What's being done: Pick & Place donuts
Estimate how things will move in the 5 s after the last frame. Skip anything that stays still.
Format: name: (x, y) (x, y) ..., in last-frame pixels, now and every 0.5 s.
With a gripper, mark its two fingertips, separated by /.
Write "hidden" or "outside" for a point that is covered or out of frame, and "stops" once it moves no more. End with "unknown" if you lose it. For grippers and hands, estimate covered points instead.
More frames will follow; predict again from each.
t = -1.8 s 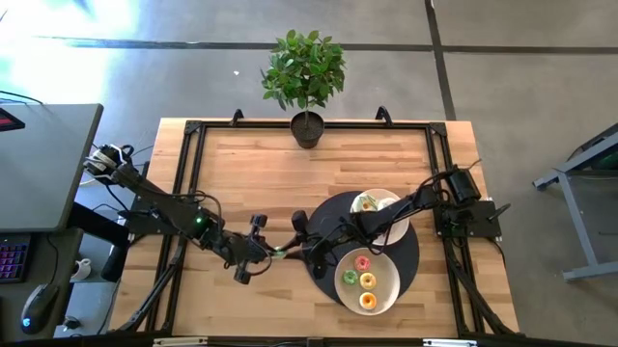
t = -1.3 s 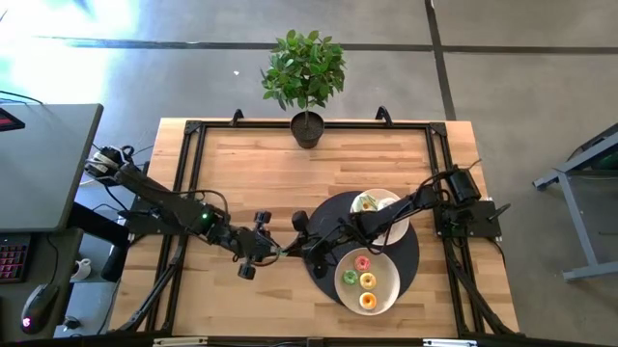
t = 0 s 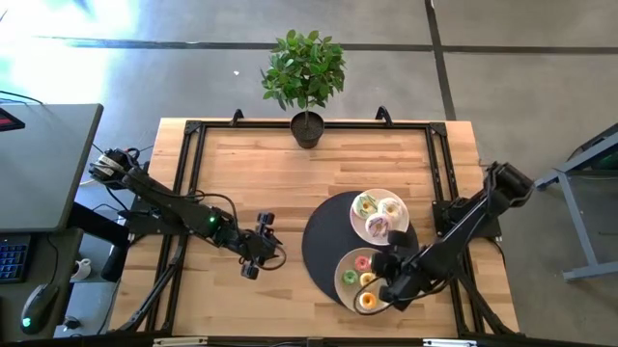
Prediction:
robot's left gripper: (282, 244)/(279, 255) (283, 245)/(279, 255) (283, 245)/(279, 255) (282, 245)/(279, 255) (274, 237)/(273, 248) (229, 191)/(233, 200) (234, 201)/(234, 211) (234, 193)/(235, 202) (240, 198)/(241, 207) (240, 195)/(241, 204) (243, 193)/(244, 203)
robot's right gripper: (376, 262)/(377, 261) (385, 273)/(387, 269) (373, 277)/(378, 269) (372, 287)/(376, 274) (354, 254)/(355, 241) (357, 208)/(359, 192) (371, 206)/(372, 190) (395, 194)/(397, 179) (392, 197)/(395, 183) (390, 203)/(391, 189) (389, 203)/(391, 189)

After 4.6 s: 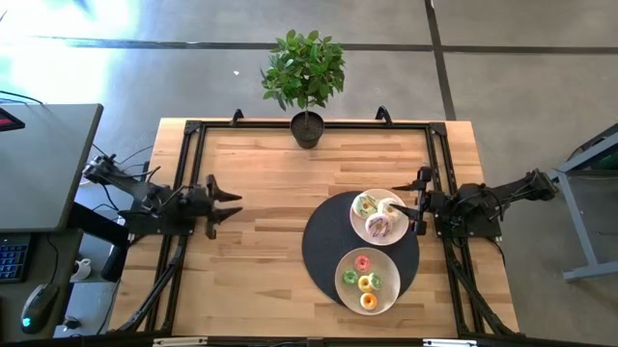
robot's left gripper: (241, 197)/(242, 207) (244, 189)/(246, 198) (247, 181)/(248, 190) stops
robot's right gripper: (390, 203)/(391, 189) (389, 200)/(391, 186) (387, 204)/(389, 190) (388, 215)/(387, 201) (387, 220)/(386, 205) stops

